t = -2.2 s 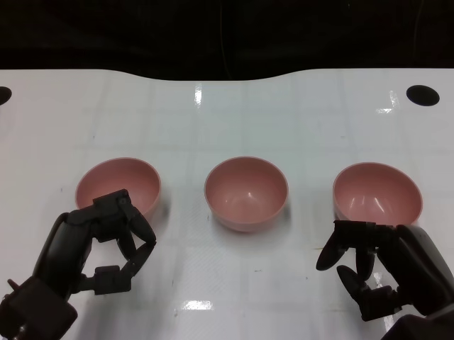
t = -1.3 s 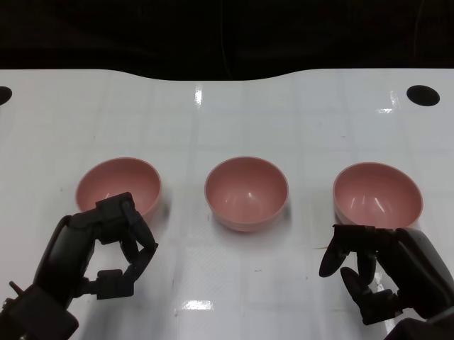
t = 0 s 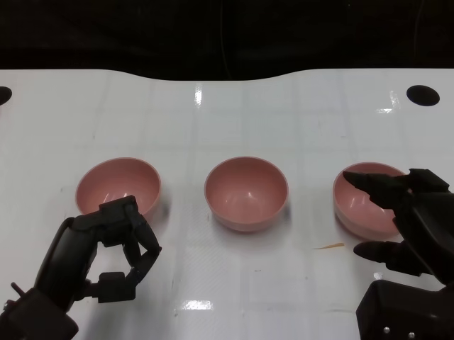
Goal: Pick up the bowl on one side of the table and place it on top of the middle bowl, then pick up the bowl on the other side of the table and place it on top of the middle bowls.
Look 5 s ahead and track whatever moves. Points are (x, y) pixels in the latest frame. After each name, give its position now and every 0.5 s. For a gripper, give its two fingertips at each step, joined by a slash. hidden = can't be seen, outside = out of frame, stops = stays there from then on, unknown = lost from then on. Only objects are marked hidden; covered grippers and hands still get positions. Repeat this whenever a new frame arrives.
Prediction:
pink bowl: (377, 200) (377, 200) (377, 200) (375, 194) (372, 188) (356, 165) (324, 152) (288, 147) (261, 153) (252, 168) (247, 183)
right gripper: (354, 249)/(343, 174) (358, 254)/(345, 179) (358, 250)/(346, 184) (357, 240)/(350, 194) (356, 231)/(353, 203) (342, 211)/(343, 189) (314, 199)/(314, 176) (283, 196)/(280, 170) (261, 201)/(255, 175) (254, 213)/(245, 186) (251, 225)/(236, 196)

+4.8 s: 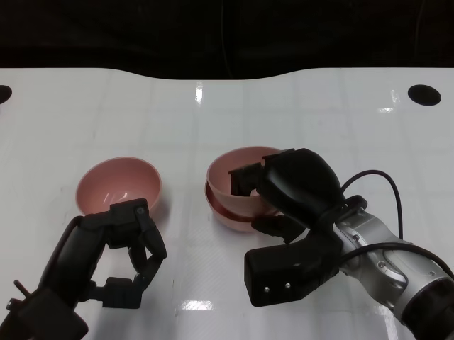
pink bowl: (248, 182) (245, 184) (240, 186) (239, 194) (239, 191) stops
left gripper: (159, 256)/(164, 258) (160, 256)/(166, 258) (161, 257)/(166, 258) (162, 257)/(166, 259) (161, 256)/(165, 258) (159, 255)/(164, 258) (158, 253)/(164, 257) (159, 252)/(163, 253) (159, 250)/(163, 236) (156, 247)/(163, 213) (141, 244)/(154, 204)
right gripper: (252, 224)/(239, 195) (249, 227)/(232, 198) (240, 234)/(218, 196) (238, 240)/(213, 193) (244, 245)/(218, 192) (257, 251)/(231, 193) (280, 259)/(257, 196) (303, 261)/(283, 224) (327, 261)/(309, 257) (346, 263)/(328, 276) (345, 265)/(328, 278)

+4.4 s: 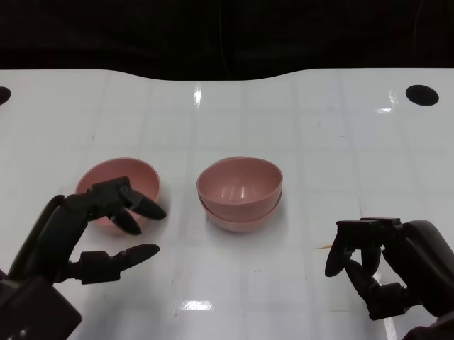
pink bowl: (118, 195) (118, 195) (118, 195) (118, 195) (116, 195) (118, 191) (131, 177) (152, 153) (174, 130) (209, 138) (231, 154)
left gripper: (159, 248)/(165, 215) (144, 244)/(156, 206) (129, 241)/(146, 196) (113, 237)/(136, 186) (116, 235)/(135, 202) (122, 231)/(140, 206) (134, 219)/(152, 189) (151, 197)/(164, 166) (167, 174)/(176, 143) (199, 184)/(206, 153) (213, 193)/(226, 169)
right gripper: (346, 262)/(328, 276) (345, 264)/(328, 277) (344, 267)/(328, 279) (343, 269)/(328, 281) (342, 270)/(327, 282) (342, 270)/(326, 283) (342, 272)/(326, 284) (341, 272)/(325, 285) stops

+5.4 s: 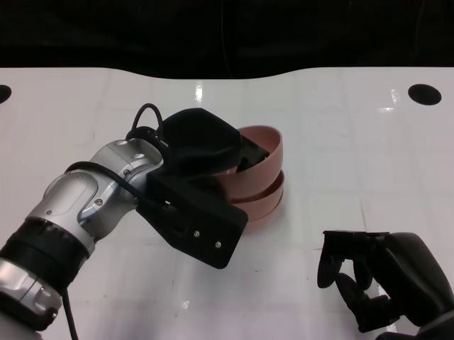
pink bowl: (242, 162) (241, 174) (240, 183) stops
left gripper: (223, 197)/(238, 171) (224, 198)/(249, 183) (223, 200)/(260, 192) (231, 226)/(272, 181) (230, 242)/(270, 172) (224, 249)/(261, 178) (223, 252)/(258, 181) (236, 236)/(267, 157) (215, 212)/(241, 176) (183, 230)/(206, 217) (151, 248)/(172, 258)

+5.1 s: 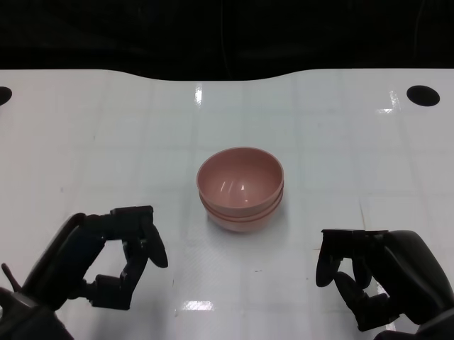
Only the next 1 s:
left gripper: (145, 251)/(165, 266) (147, 260)/(163, 271) (150, 268)/(161, 277)
right gripper: (336, 273)/(320, 286) (343, 275)/(327, 287) (349, 277)/(335, 289)

